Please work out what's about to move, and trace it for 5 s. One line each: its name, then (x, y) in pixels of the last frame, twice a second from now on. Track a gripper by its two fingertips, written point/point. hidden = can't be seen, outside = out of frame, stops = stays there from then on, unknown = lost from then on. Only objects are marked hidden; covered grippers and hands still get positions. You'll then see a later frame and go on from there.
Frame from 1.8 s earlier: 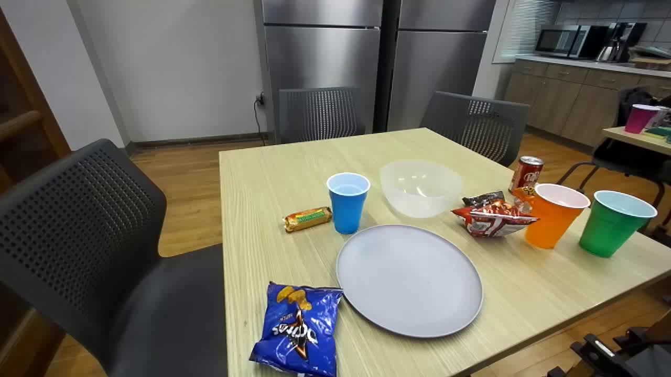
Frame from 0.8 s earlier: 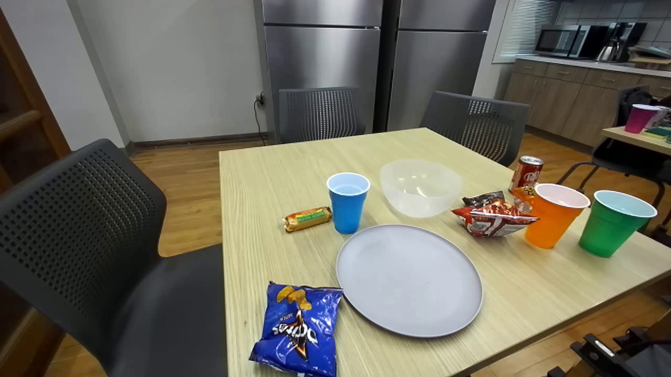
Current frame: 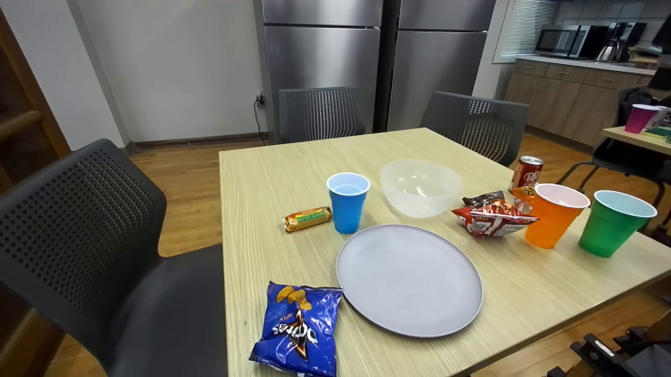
orange plastic cup: (554, 215) (554, 215) (554, 215) (554, 215) (554, 215) (554, 215) (554, 215) (552, 213) (557, 216) (583, 223) (613, 232)
gripper: outside/(661, 90) outside/(615, 128) (634, 155)/(576, 151) (598, 163)/(543, 158) (571, 172)/(520, 166) (551, 186)/(503, 180) (549, 195)/(506, 190) (534, 199)/(518, 197) (537, 202)/(534, 202) (560, 207)/(557, 207) (586, 218)/(583, 217)

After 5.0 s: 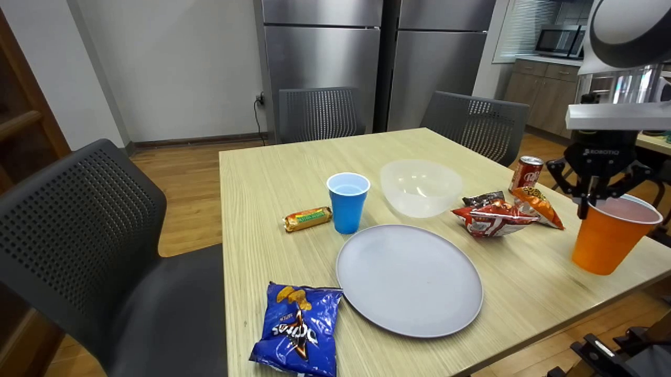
orange plastic cup: (613, 232) (607, 244) (593, 251) (555, 246) (511, 239) (469, 242) (451, 245) (444, 248) stops
gripper: (586, 218)/(583, 217) (589, 233)/(585, 232) (565, 238)/(561, 238) (527, 234)/(524, 235) (485, 227)/(482, 227) (442, 230)/(440, 230) (419, 240)/(417, 240) (418, 238)/(407, 240) (434, 220)/(392, 224) (447, 199)/(392, 202) (448, 189)/(393, 192)

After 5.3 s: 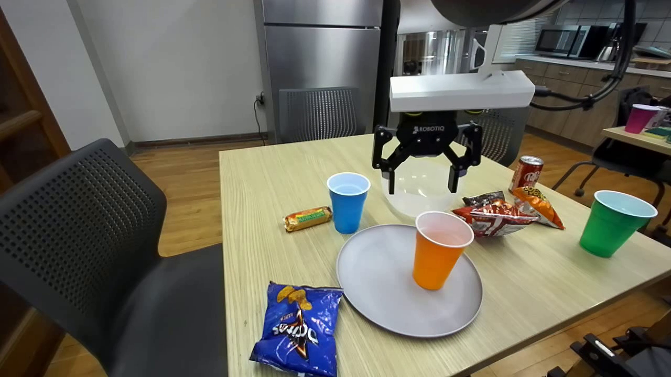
blue Doritos chip bag: (299, 330) (299, 330) (299, 330) (299, 330) (299, 330) (299, 330) (299, 330) (299, 330) (299, 331) (296, 323) (288, 300)
gripper: (448, 189)/(393, 192) (439, 195)/(385, 195) (424, 209)/(371, 210) (403, 231)/(348, 238) (381, 256)/(325, 271) (356, 282)/(301, 307) (340, 295)/(287, 327) (328, 297)/(278, 329) (314, 310)/(286, 328) (298, 317)/(297, 317) (290, 300)/(289, 300)

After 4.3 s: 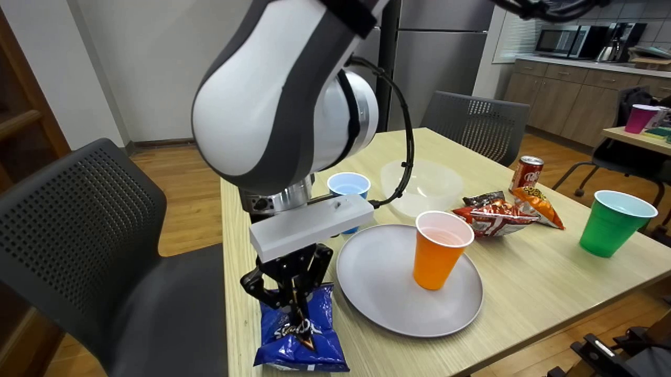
blue Doritos chip bag: (299, 331) (291, 307) (283, 284) (292, 232) (318, 178) (353, 145) (387, 140) (418, 140) (426, 153) (423, 168) (423, 184)
gripper: (303, 316)/(295, 321) (294, 310)/(294, 310) (282, 274)/(281, 274) (291, 220)/(291, 220) (319, 162)/(319, 162) (355, 130)/(354, 130) (390, 120)/(390, 120) (419, 130)/(419, 130) (427, 145)/(427, 145) (423, 160)/(423, 160) (421, 176)/(420, 176)

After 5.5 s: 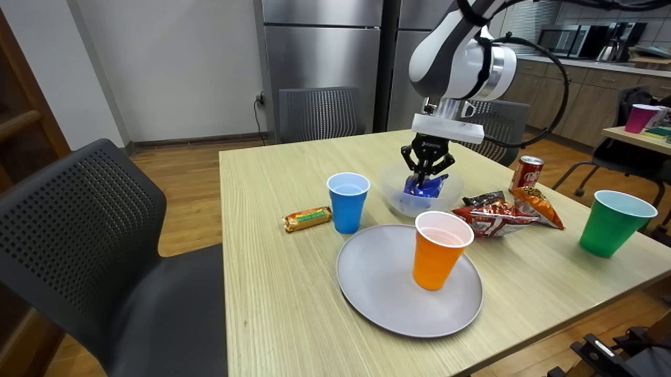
gripper: (418, 187)/(418, 187) (421, 187)/(411, 185) (426, 169)/(397, 163) (422, 156)/(386, 149) (411, 160)/(371, 154) (396, 168)/(353, 165) (396, 175)/(353, 173) (393, 179)/(350, 176) (390, 186)/(348, 183) (389, 190)/(348, 188) (386, 194)/(351, 193)

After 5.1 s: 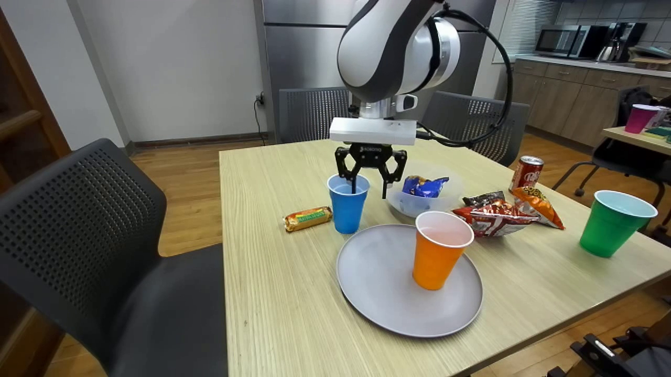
blue plastic cup: (348, 202) (348, 202) (345, 202) (340, 203) (343, 210) (350, 222) (356, 233) (362, 240) (365, 242) (367, 244) (372, 247)
gripper: (383, 196)/(354, 195) (370, 198)/(366, 198) (364, 195)/(362, 195) (359, 194)/(357, 194) (363, 202)/(361, 201) (372, 214)/(370, 214) (381, 223)/(379, 223) (387, 229)/(384, 229) (389, 231)/(387, 231) (391, 233)/(388, 233) (400, 233)/(380, 234)

